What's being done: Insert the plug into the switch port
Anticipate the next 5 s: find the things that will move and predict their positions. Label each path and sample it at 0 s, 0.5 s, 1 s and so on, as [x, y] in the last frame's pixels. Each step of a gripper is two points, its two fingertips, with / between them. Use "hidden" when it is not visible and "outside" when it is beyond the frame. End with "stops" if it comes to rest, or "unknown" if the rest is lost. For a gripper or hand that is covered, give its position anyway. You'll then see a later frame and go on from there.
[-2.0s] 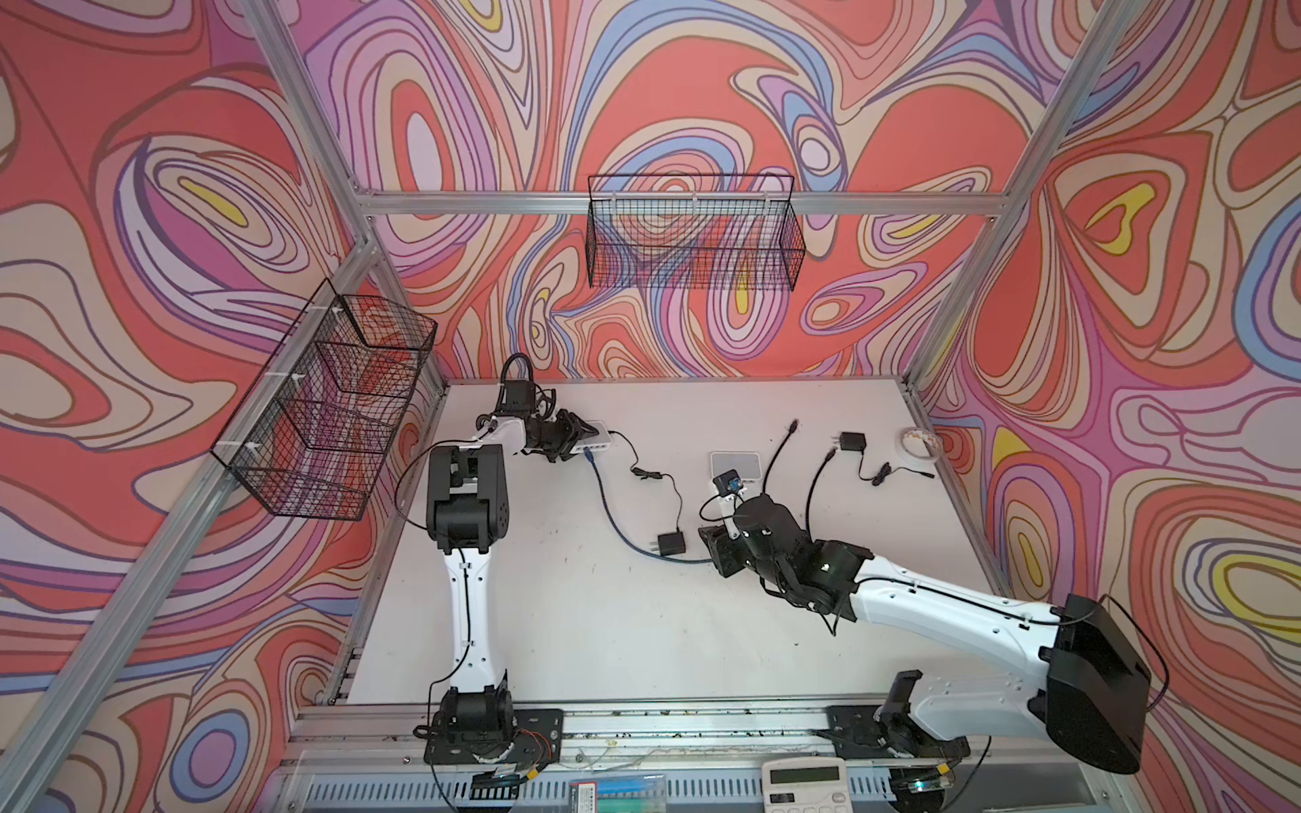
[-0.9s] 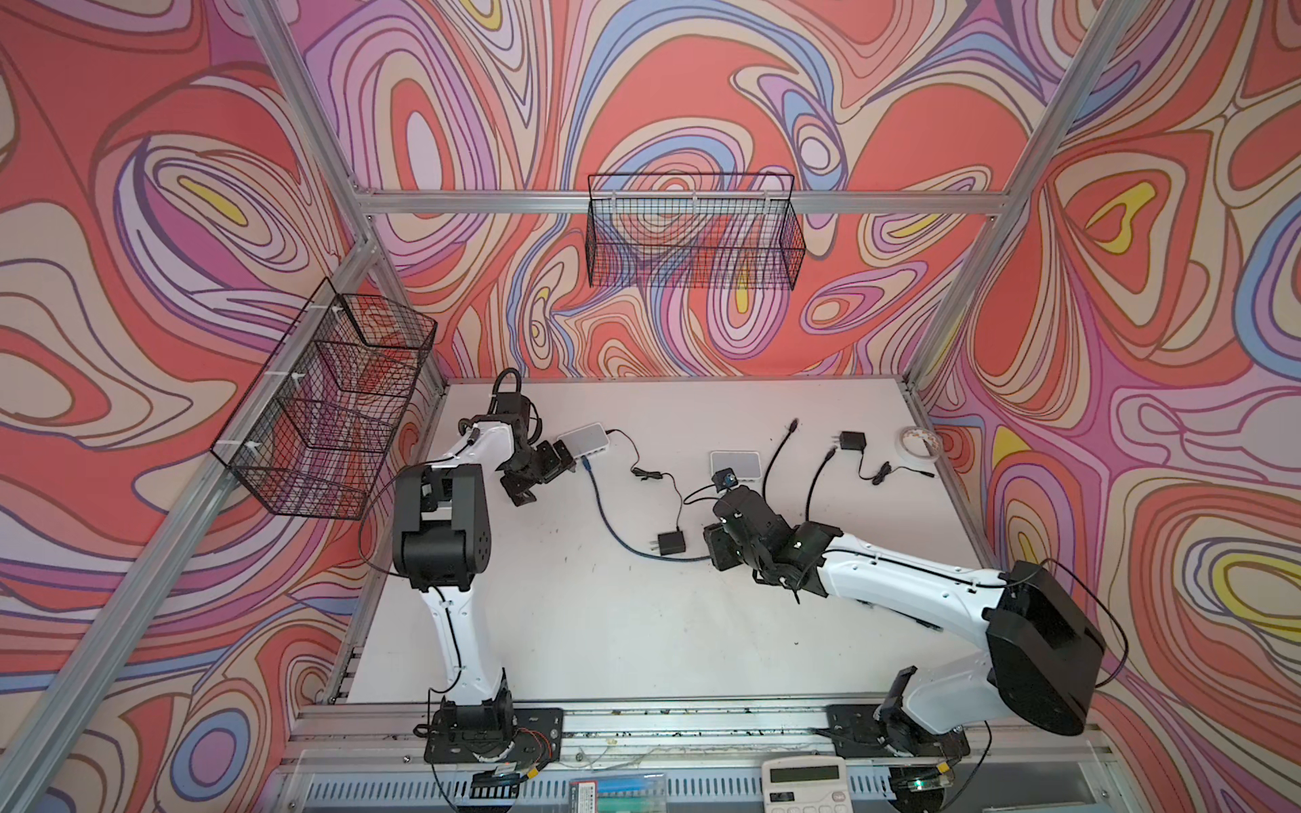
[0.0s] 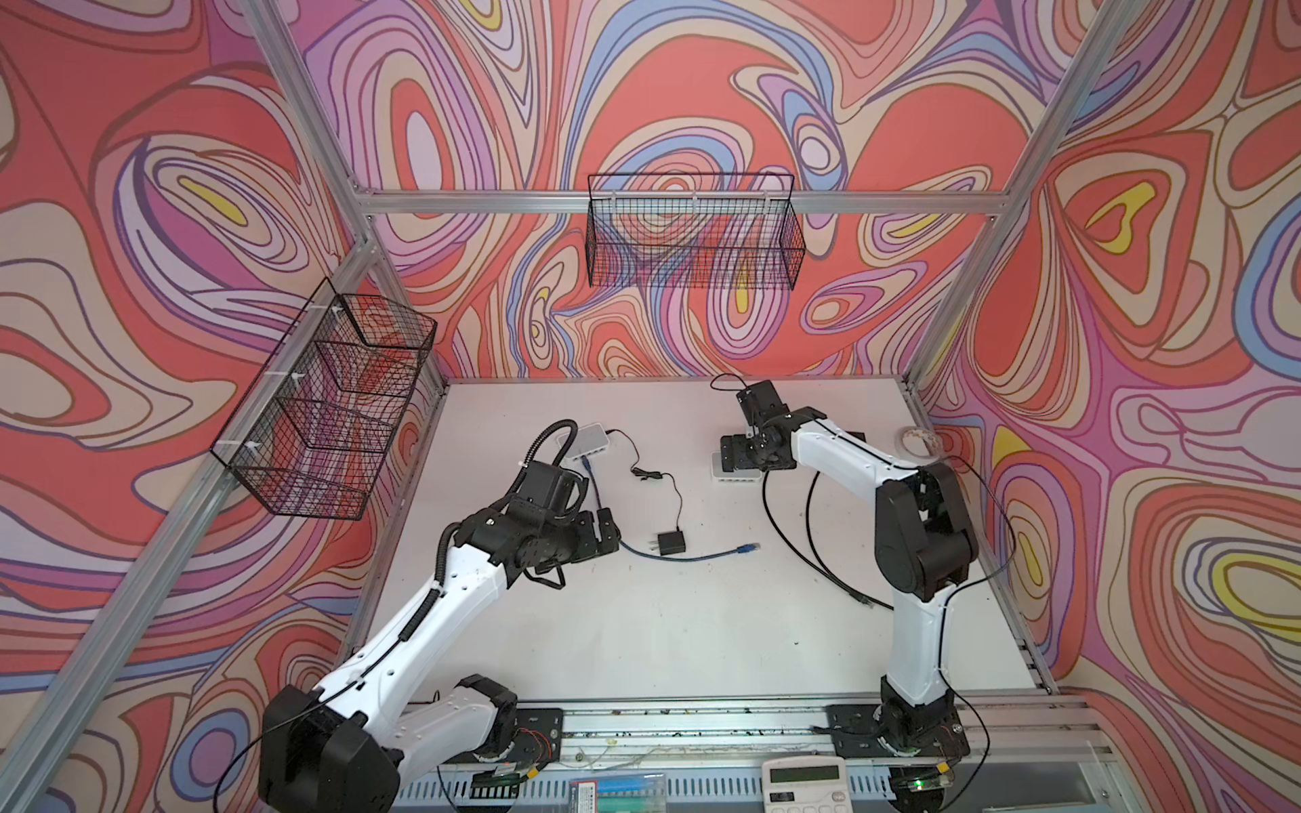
white network switch: [734, 467] [734, 467] [734, 467] [734, 467] [734, 467] [727, 475] [721, 482] [719, 482] [715, 481] [697, 479] [668, 492]
robot's left gripper: [569, 550]/[618, 534] [558, 570]/[607, 552] [558, 577]/[607, 558] [559, 584]/[607, 565] [563, 583]/[611, 564] [572, 579]/[618, 560] [584, 570]/[629, 555] [589, 558]/[633, 544] [589, 549]/[633, 535] [592, 551]/[632, 535] [616, 525]/[648, 509]
robot's right gripper: [726, 461]/[769, 459] [718, 466]/[759, 463] [709, 464]/[749, 463] [722, 464]/[762, 466] [723, 443]/[756, 447] [722, 465]/[752, 471] [709, 502]/[747, 503] [701, 501]/[741, 491] [709, 500]/[739, 492] [696, 492]/[724, 484] [657, 527]/[683, 518]

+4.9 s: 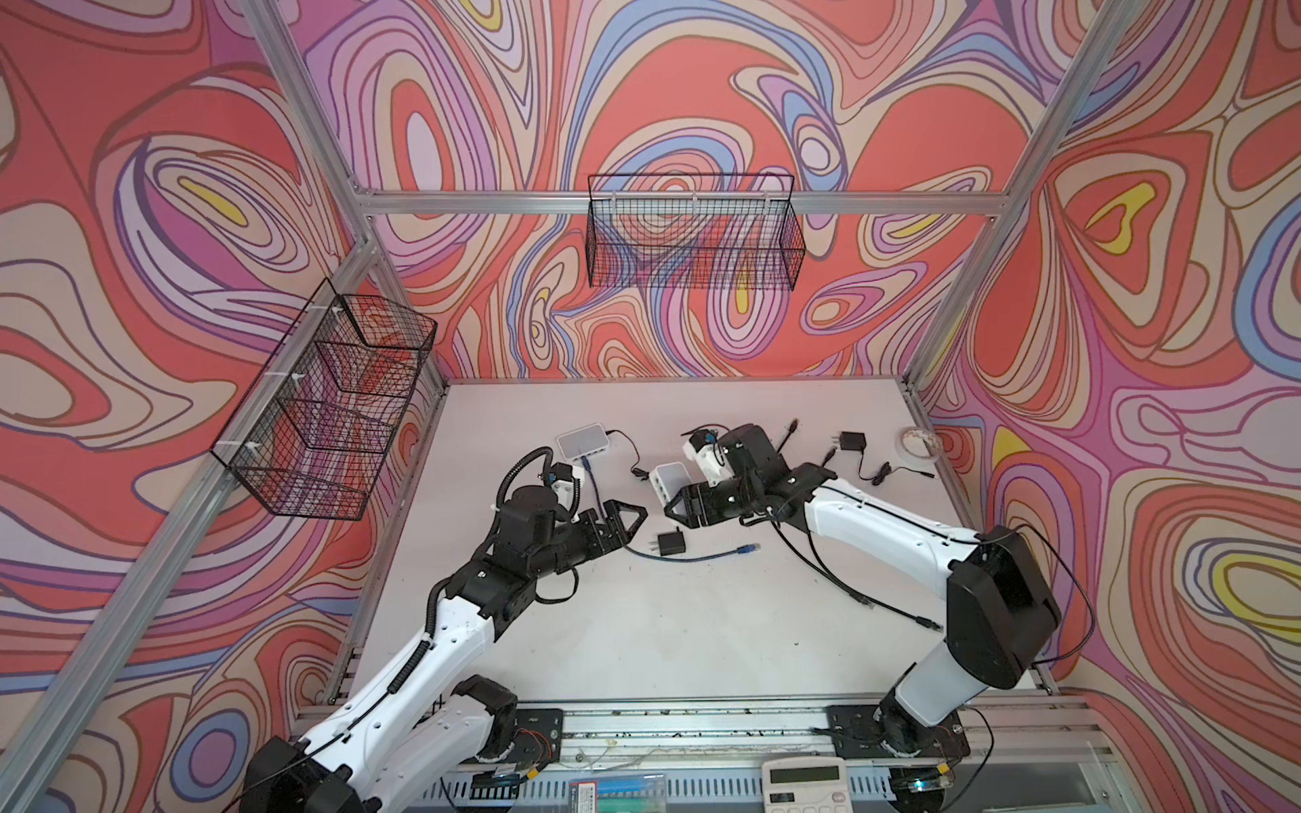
white network switch: [673, 486] [648, 516] [643, 517] [638, 518] [638, 518] [638, 518] [637, 517] [626, 523] [596, 536] [578, 552] [571, 556]
robot's left gripper: [612, 528]/[645, 512] [625, 523]/[652, 507] [629, 524]/[648, 511] [632, 525]/[647, 514] [633, 527]/[645, 518] [640, 523]/[646, 519] [641, 525]/[647, 520] [620, 516]/[626, 511] [589, 539]/[596, 533] [574, 551]/[582, 545] [566, 553]/[574, 548]
robot's right gripper: [667, 512]/[694, 504] [639, 543]/[666, 533] [630, 549]/[659, 534] [632, 552]/[660, 535] [631, 551]/[658, 533] [632, 550]/[660, 532] [630, 552]/[669, 525] [683, 535]/[728, 519] [757, 470]/[803, 479] [825, 434]/[862, 458] [861, 452]/[891, 474]

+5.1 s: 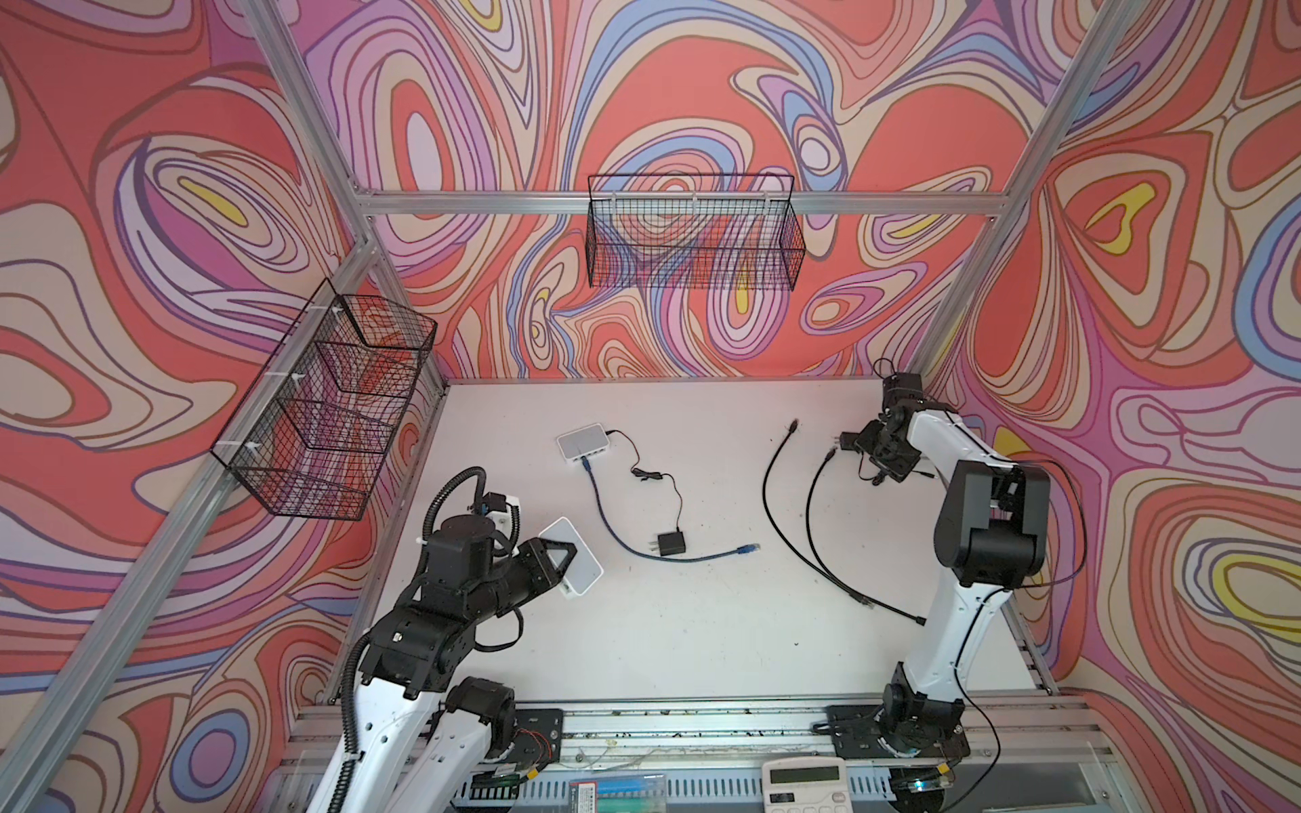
black power adapter with cord: [864, 453] [864, 453] [864, 453] [860, 457] [842, 480] [811, 511] [758, 553] [744, 583] [737, 592] [739, 590] [733, 579]
robot's right gripper: [862, 452]/[889, 472] [869, 463]/[893, 480] [881, 469]/[893, 479] [878, 479]/[879, 480] [878, 433]/[880, 434] [842, 461]/[844, 461] [781, 513]/[783, 512] [737, 560]/[738, 559] [710, 584]/[719, 576] [708, 579]/[720, 570] [709, 552]/[717, 549]

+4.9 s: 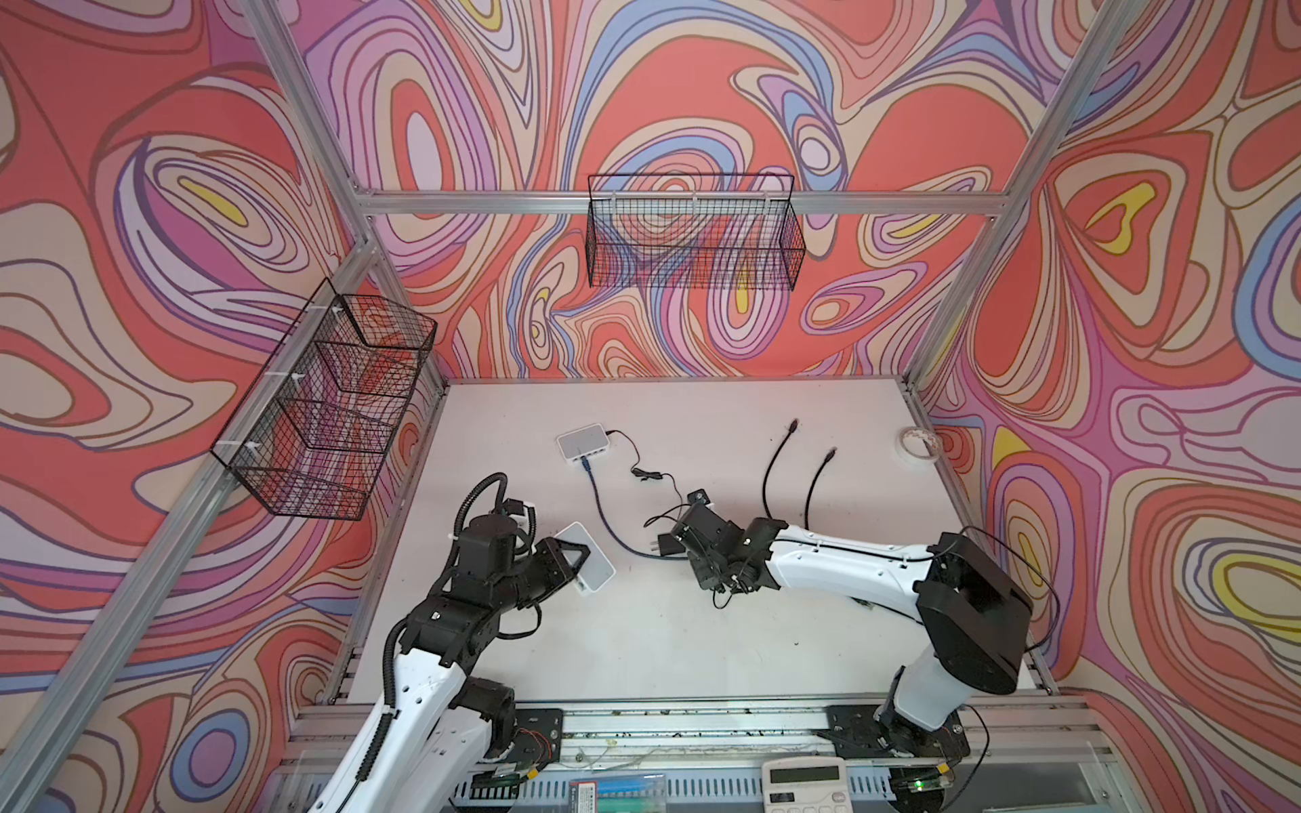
white network switch: [583, 557] [583, 557] [583, 557] [583, 557] [583, 557] [583, 557] [583, 557] [592, 541] [618, 496] [640, 486] [646, 488]
robot's left gripper: [579, 556]/[586, 550] [579, 556]/[586, 550] [579, 556]/[586, 550] [579, 557]/[586, 551] [579, 557]/[586, 551] [579, 557]/[586, 551] [578, 558]/[586, 552] [588, 540]/[595, 534] [614, 494]/[620, 488] [640, 486]/[644, 480] [647, 487]/[651, 481]
robot's right gripper: [709, 557]/[718, 553] [705, 542]/[714, 540] [712, 540]/[720, 538] [709, 537]/[717, 536] [710, 536]/[716, 536] [711, 537]/[714, 537] [707, 535]/[708, 535] [687, 518]/[688, 517] [683, 534]/[683, 533] stops

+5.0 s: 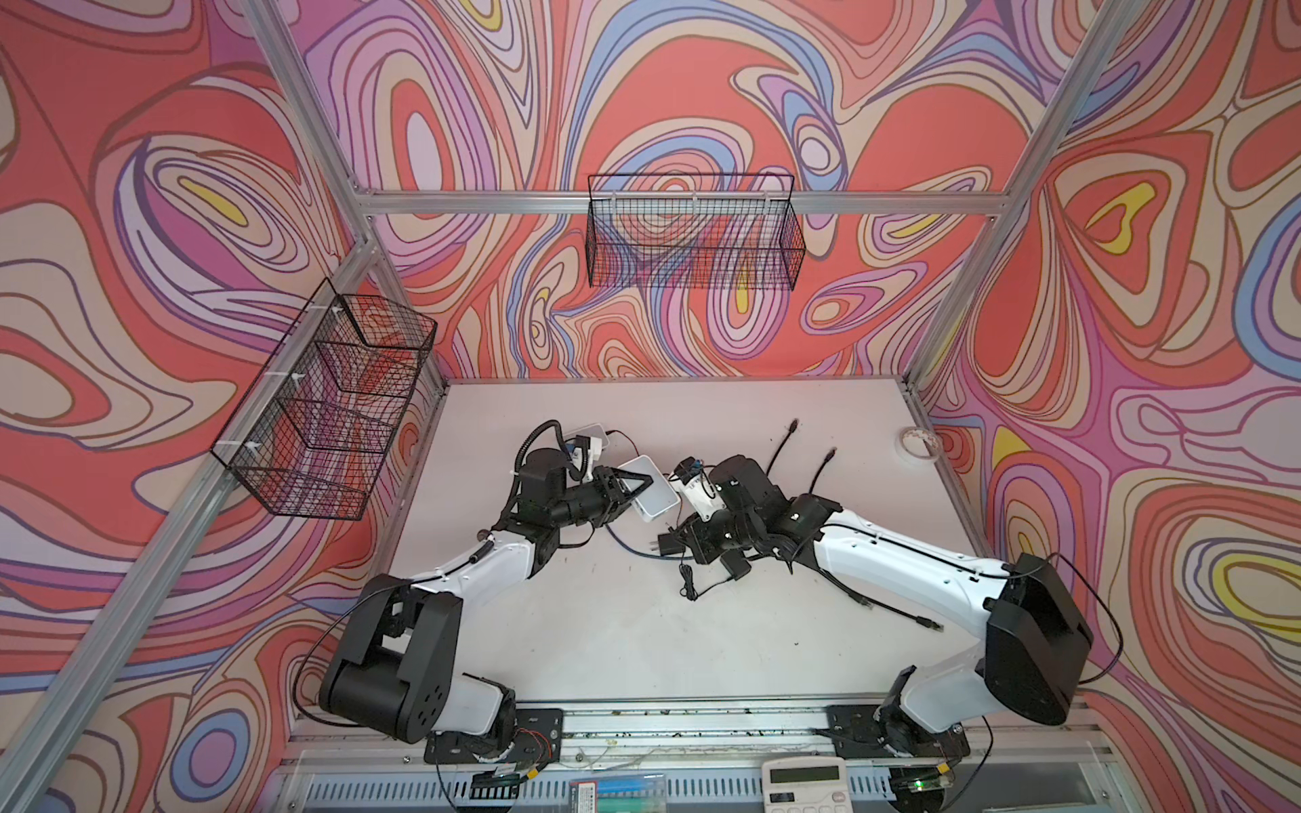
white network switch: [646, 488] [648, 490] [648, 490] [648, 490] [646, 490] [646, 490] [648, 488] [650, 488] [650, 488] [656, 503] [678, 503]
robot's left gripper: [647, 487]/[651, 481] [649, 489]/[652, 483] [648, 490]/[652, 484] [648, 491]/[652, 485] [647, 490]/[651, 484] [646, 492]/[650, 486] [649, 491]/[653, 485] [651, 491]/[655, 486] [651, 491]/[656, 485] [653, 495]/[659, 490] [667, 513]/[673, 506]
robot's right gripper: [675, 535]/[676, 535] [675, 527]/[676, 527] [677, 526]/[677, 526] [676, 525]/[677, 525] [673, 522]/[673, 521] [672, 522]/[672, 522] [673, 519]/[673, 519] [675, 517]/[675, 517] [674, 514]/[674, 514] [673, 524]/[685, 516] [715, 532]/[744, 521]

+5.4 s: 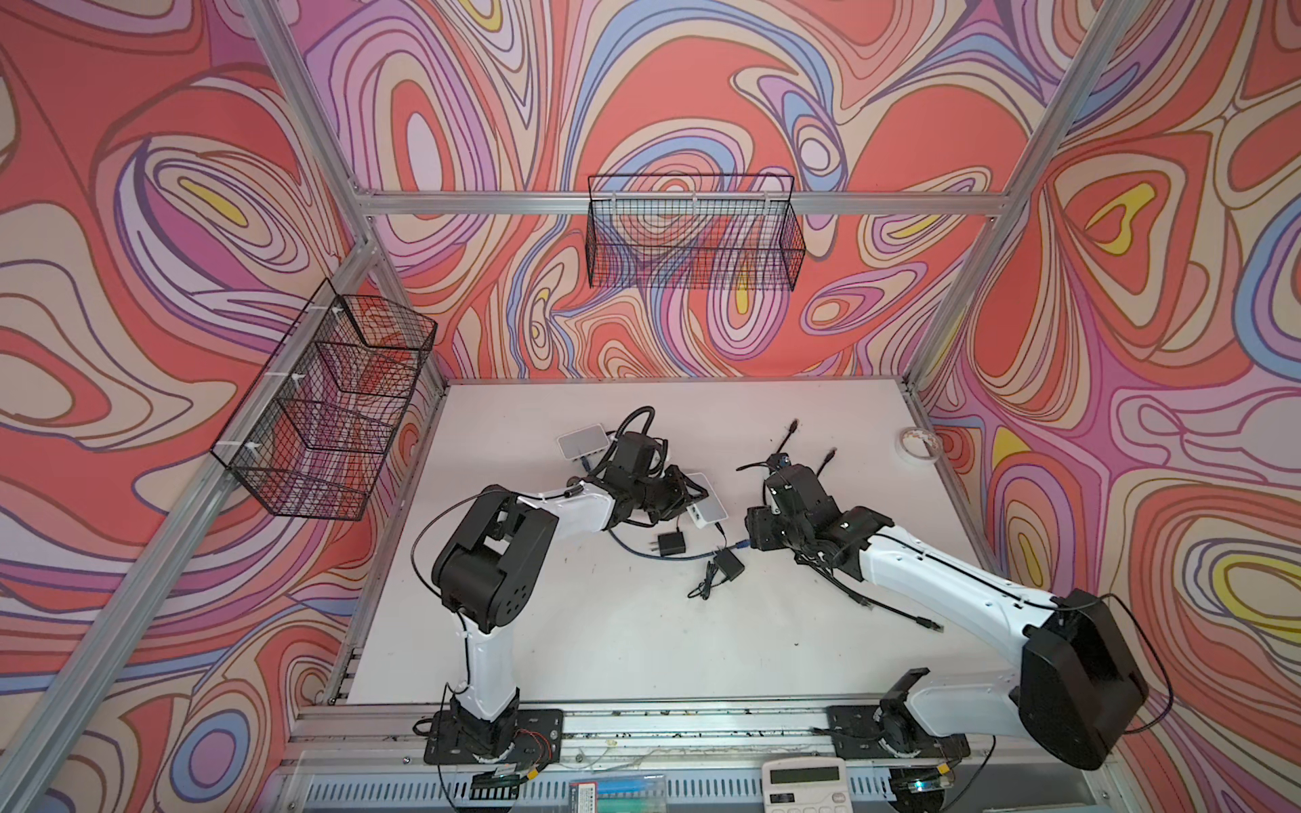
white network switch: [699, 500] [696, 508] [693, 512] [693, 514] [696, 514] [697, 514] [697, 510] [683, 486] [677, 514] [658, 524] [638, 535]
black power adapter with cord: [720, 569] [723, 567] [724, 569] [725, 569] [726, 569] [726, 569] [728, 567] [740, 551] [736, 557] [720, 562] [705, 566]
robot's left gripper: [702, 500]/[708, 494] [707, 506]/[714, 500] [698, 512]/[712, 502] [670, 513]/[708, 492] [634, 492]/[676, 472] [590, 530]/[632, 507] [591, 542]/[634, 522] [595, 532]/[636, 518] [616, 524]/[649, 509] [630, 527]/[657, 512] [634, 529]/[656, 516]
robot's right gripper: [746, 522]/[779, 517] [725, 505]/[758, 498] [721, 513]/[756, 505] [712, 519]/[753, 512] [694, 522]/[736, 512] [694, 528]/[733, 515] [695, 530]/[722, 514] [691, 511]/[709, 481] [687, 541]/[701, 506] [672, 555]/[682, 517] [647, 555]/[653, 515]

